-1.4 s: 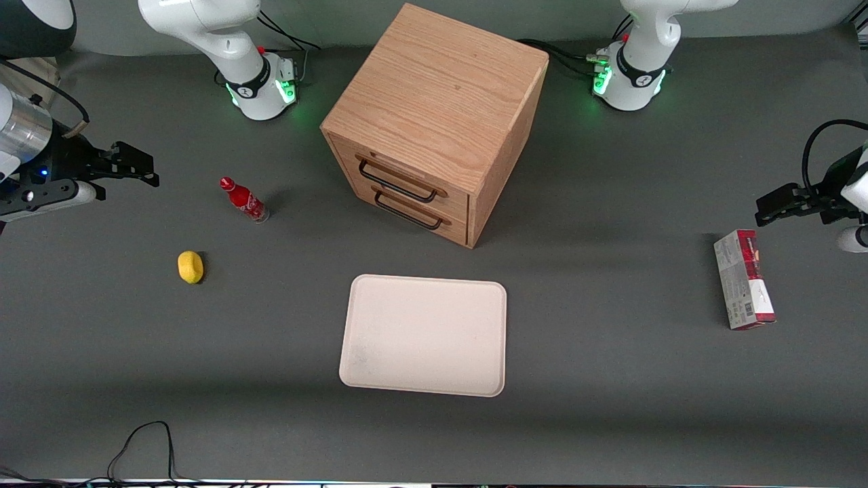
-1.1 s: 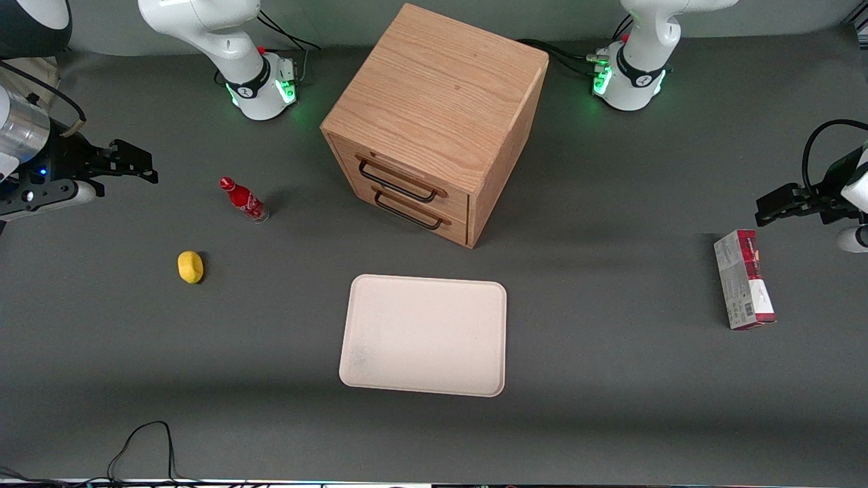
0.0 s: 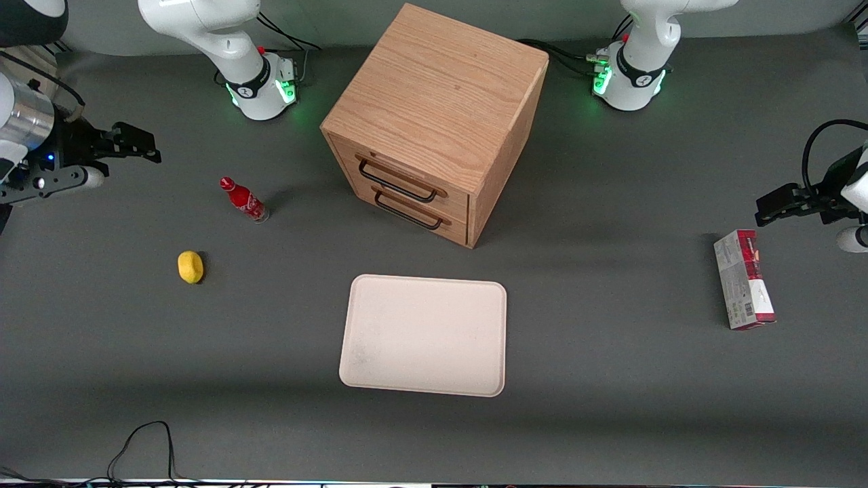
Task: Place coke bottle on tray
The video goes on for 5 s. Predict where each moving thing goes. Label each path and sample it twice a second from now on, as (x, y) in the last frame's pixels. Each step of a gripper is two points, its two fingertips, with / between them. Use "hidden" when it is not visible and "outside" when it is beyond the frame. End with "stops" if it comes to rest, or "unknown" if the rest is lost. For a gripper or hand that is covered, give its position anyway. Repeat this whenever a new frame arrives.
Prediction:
red coke bottle: (244, 201) (244, 201) (244, 201) (244, 201) (244, 201) (244, 201) (244, 201) (244, 201) (227, 198) (185, 190) (167, 195)
gripper: (110, 171)/(158, 158) (128, 119)/(174, 105) (154, 118)/(196, 105) (175, 148)/(216, 136) (200, 173)/(237, 164) (212, 189)/(248, 180) (211, 189)/(246, 180) (225, 188)/(237, 185) (222, 183)/(234, 180) (165, 163)/(179, 160) (113, 180)/(130, 177)

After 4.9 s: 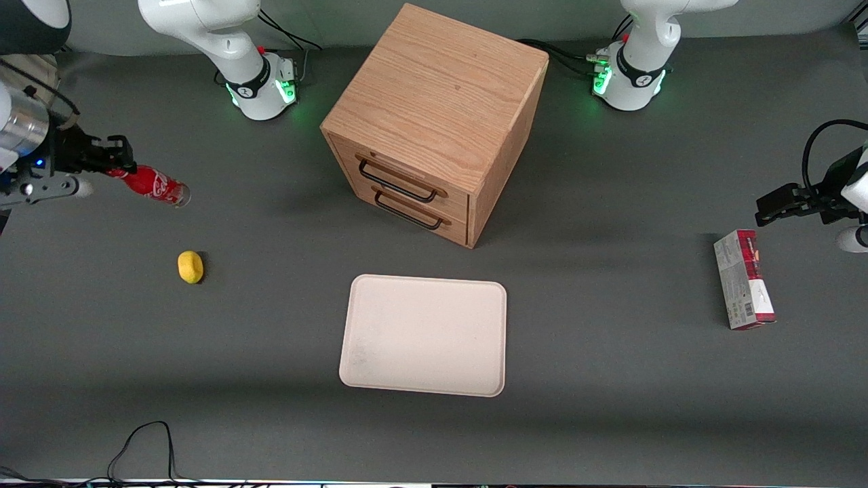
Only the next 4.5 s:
red coke bottle: (153, 184) (212, 228) (270, 272) (318, 309) (330, 323) (342, 336) (349, 345) stops
gripper: (117, 172)/(134, 169) (116, 192)/(134, 190) (217, 250)/(233, 252) (309, 306)/(322, 312) (332, 331)/(344, 338) (332, 333)/(344, 340) (325, 330)/(349, 344) (313, 319)/(349, 340) (248, 282)/(291, 292) (173, 217)/(219, 215)

